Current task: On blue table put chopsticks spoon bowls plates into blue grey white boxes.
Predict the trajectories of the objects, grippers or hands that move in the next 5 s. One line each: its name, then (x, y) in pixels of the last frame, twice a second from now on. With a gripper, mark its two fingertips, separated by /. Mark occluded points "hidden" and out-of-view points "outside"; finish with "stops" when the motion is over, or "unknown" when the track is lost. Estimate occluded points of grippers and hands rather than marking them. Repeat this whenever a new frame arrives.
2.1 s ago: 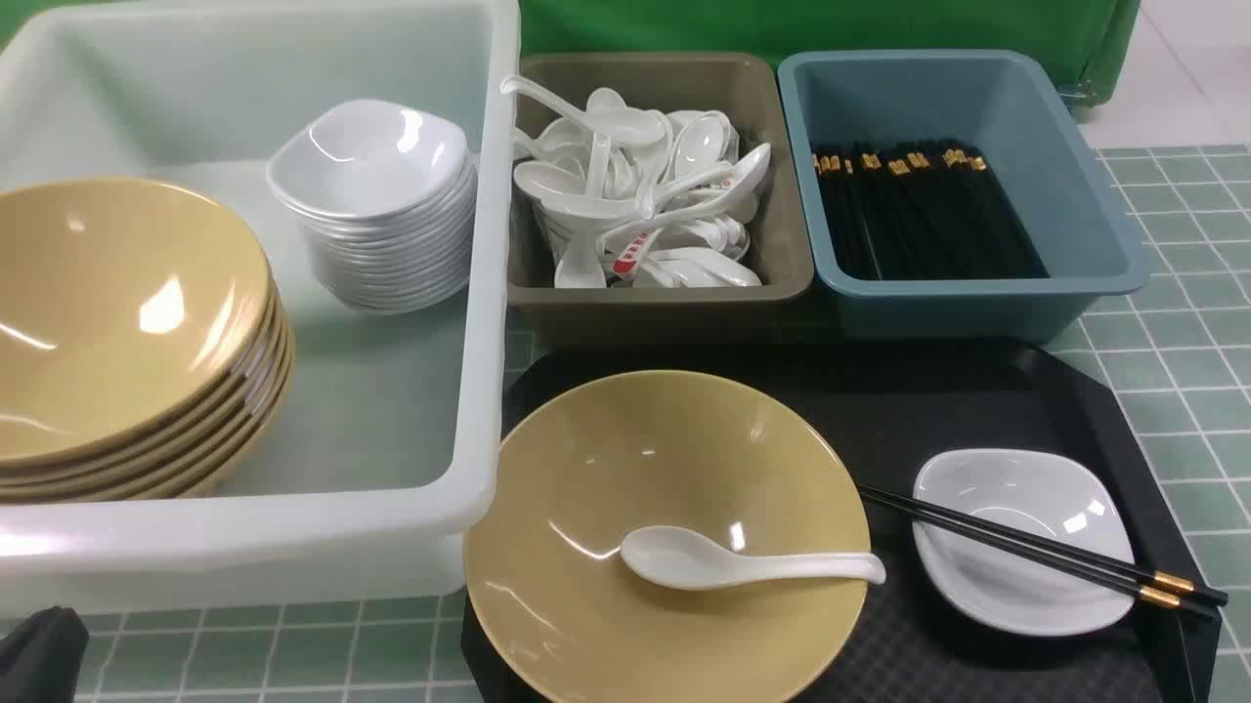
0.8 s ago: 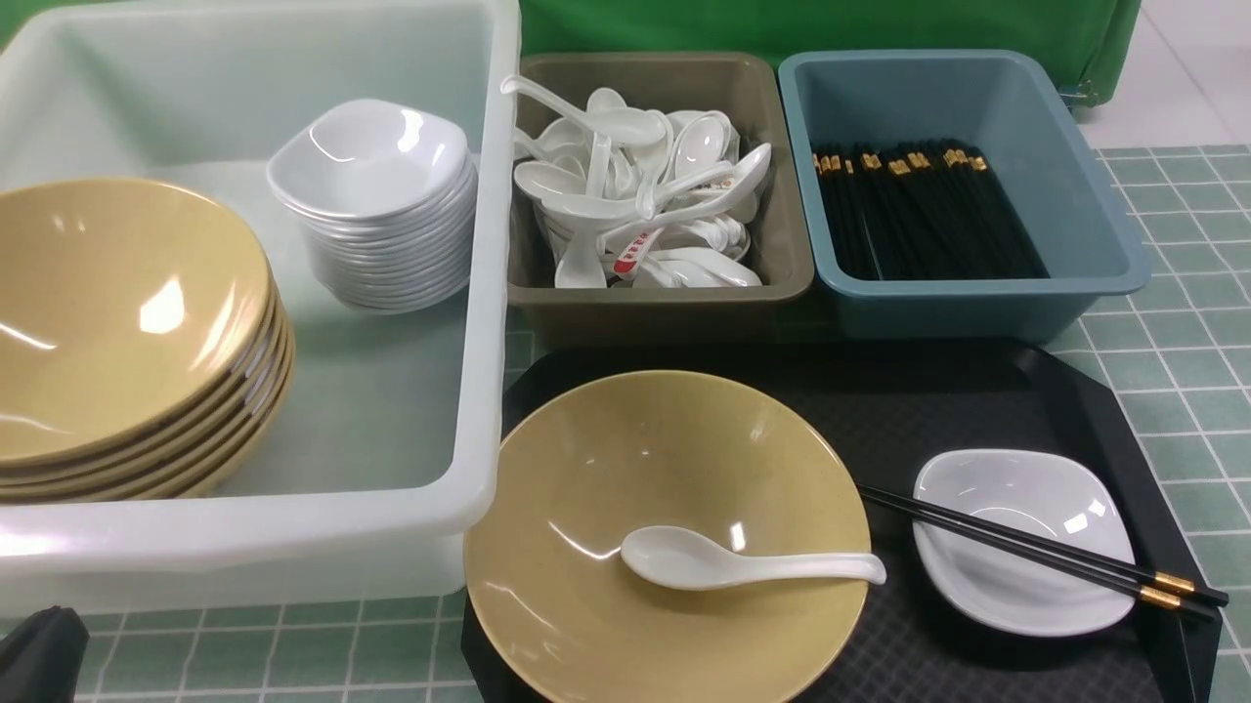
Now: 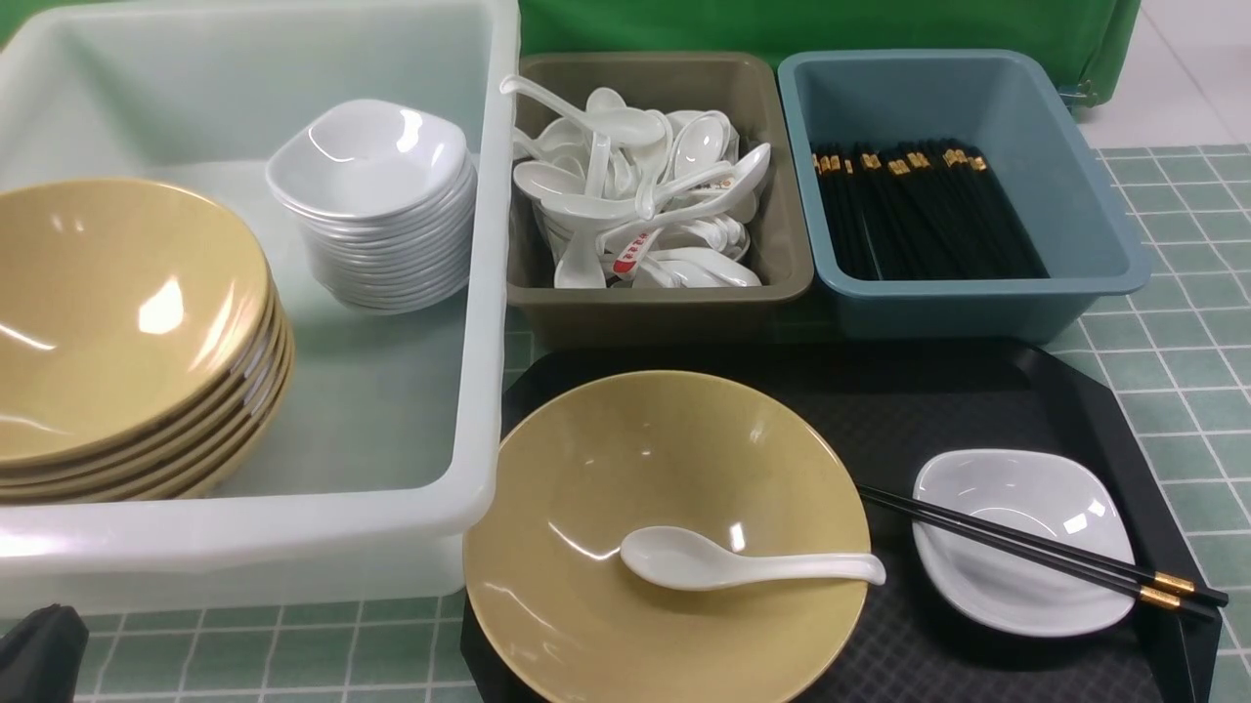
black chopsticks with gold bands: (1044, 551) (1044, 551) (1044, 551) (1044, 551) (1044, 551) (1044, 551) (1041, 542) (1039, 389) (1010, 227) (942, 211) (942, 211)
robot's left gripper: (26, 688)/(26, 688) (77, 657)/(77, 656) (103, 635)/(103, 635) (28, 558)/(28, 558) (288, 454)/(288, 455) (520, 544)/(521, 545) (526, 538)/(526, 539) (611, 448)/(612, 449) (720, 133)/(720, 134) (647, 203)/(647, 203) (434, 434)/(434, 434)
robot's right gripper: outside outside outside outside (1136, 557)/(1139, 546) (1000, 581)/(1017, 512) (999, 563)/(1003, 542) (1032, 443)/(1039, 421) (973, 118)/(995, 113) (935, 195)/(987, 188) (850, 223)/(911, 171)

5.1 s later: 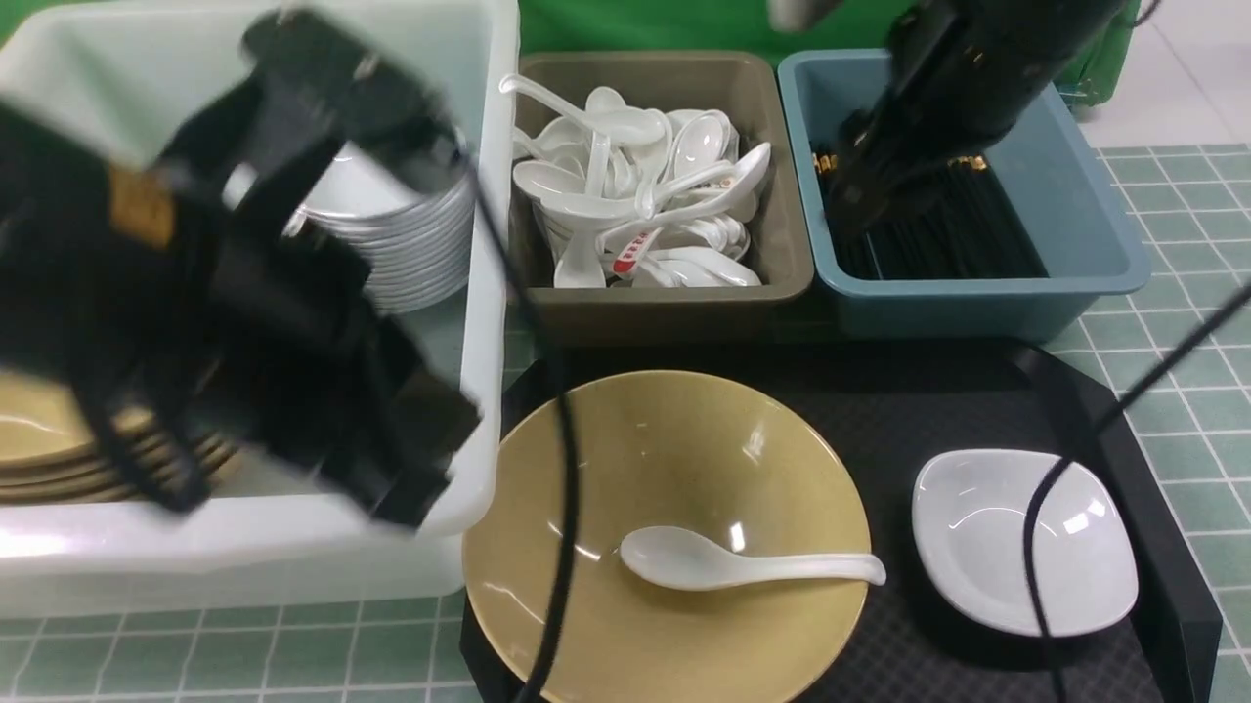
white soup spoon: (743, 560) (743, 560) (753, 564) (698, 359) (653, 47) (650, 104) (647, 150) (647, 150) hidden hidden hidden
large tan bowl: (667, 541) (667, 541) (674, 545) (674, 545) (674, 545) (674, 545) (684, 541) (653, 463) (249, 203) (89, 282) (78, 304)
robot's left gripper: (409, 482)/(410, 482) (320, 652)/(320, 652) (341, 615)/(341, 615) (371, 488)/(371, 489) (464, 360)/(464, 361) (548, 356)/(593, 406) (607, 457)/(643, 513) (581, 384)/(584, 387) outside outside outside
robot's right gripper: (816, 247)/(872, 189) (720, 657)/(721, 559) (748, 634)/(747, 573) (689, 309)/(702, 280) (646, 92)/(701, 59) (794, 151)/(828, 117) (920, 245)/(925, 240) (840, 285)/(843, 278) (578, 135)/(581, 124) (558, 193)/(561, 183) (598, 163)/(601, 154)

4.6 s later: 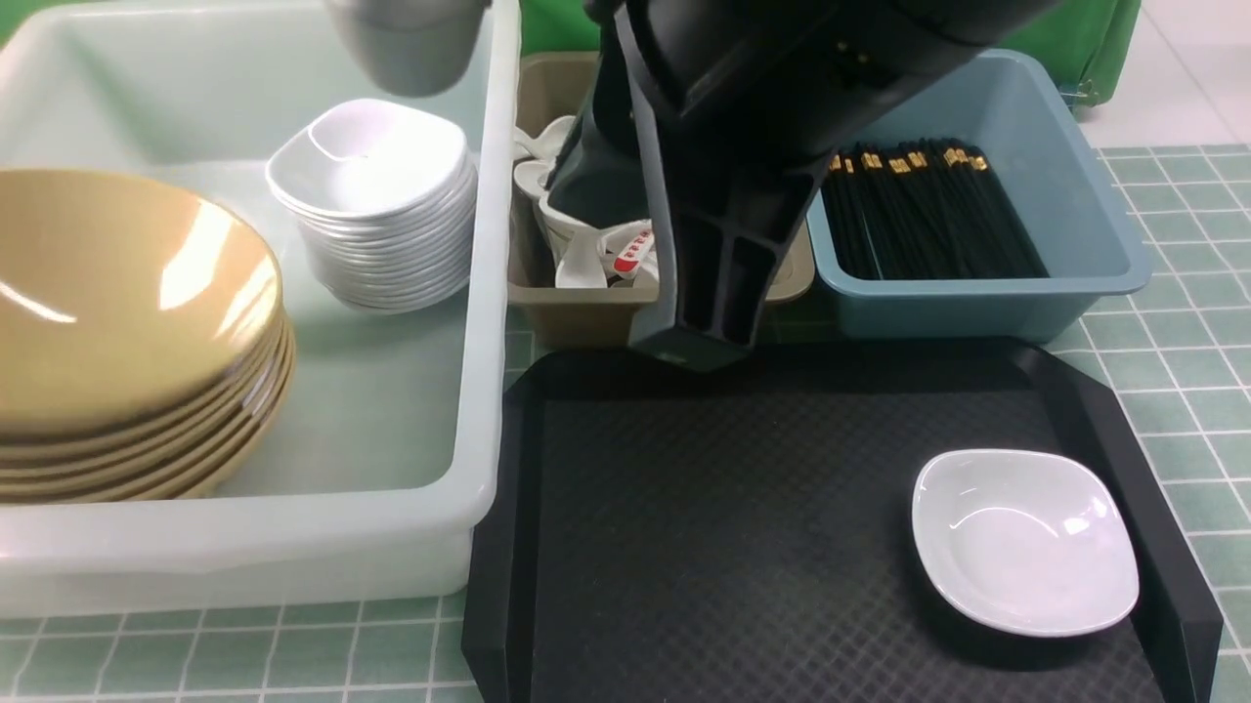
small white dish: (1024, 541) (1024, 541) (1024, 541) (1024, 541) (867, 436) (606, 262) (344, 88) (370, 135) (366, 152) stops
robot's left gripper: outside outside (648, 407)/(704, 451) (907, 522)/(959, 563) (925, 515)/(928, 517) (418, 35)/(421, 36) (262, 128)/(264, 128) (269, 163)/(325, 166) outside outside outside
robot's right gripper: (559, 194)/(561, 184) (638, 141)/(642, 132) (1068, 374)/(1073, 368) outside outside (818, 280)/(822, 273) (624, 275)/(629, 267) (656, 292)/(660, 284) (790, 297)/(794, 288) (941, 398)/(947, 387) (1145, 415)/(1154, 401)

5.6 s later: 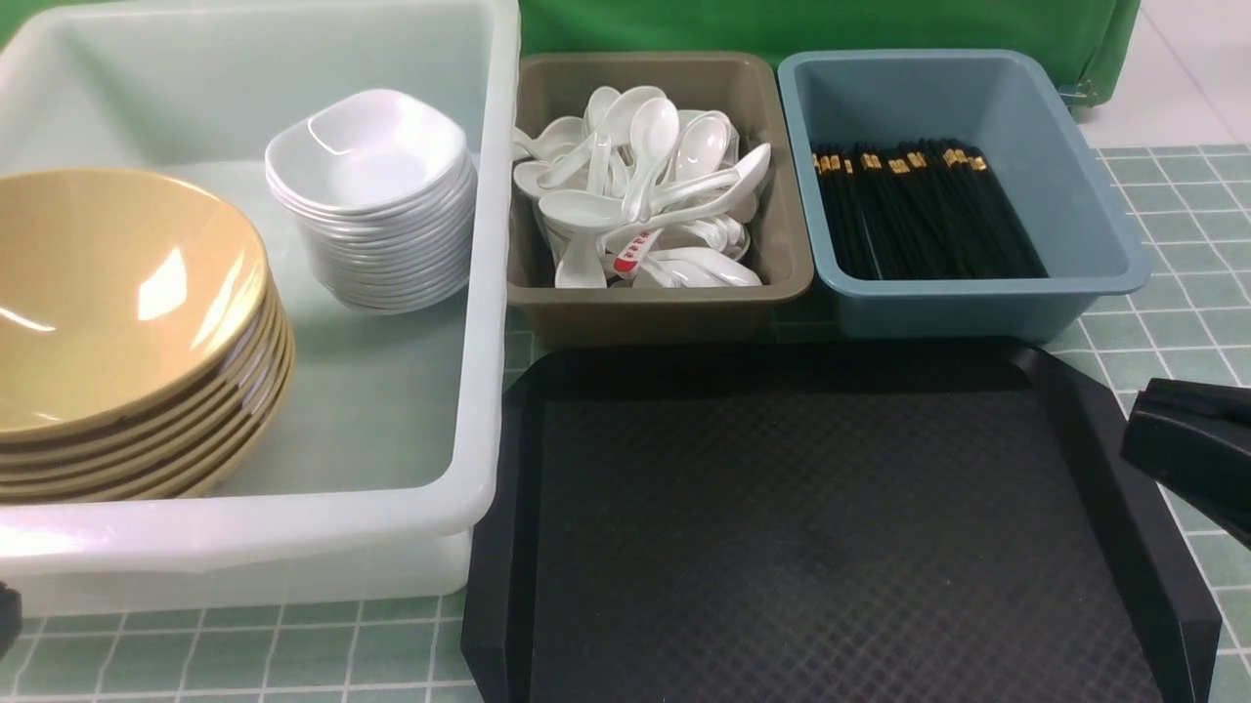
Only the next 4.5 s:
robot's left gripper: outside outside outside outside outside outside (16, 687)/(17, 687) stops
robot's right gripper: (1136, 433)/(1146, 414) outside outside outside stops

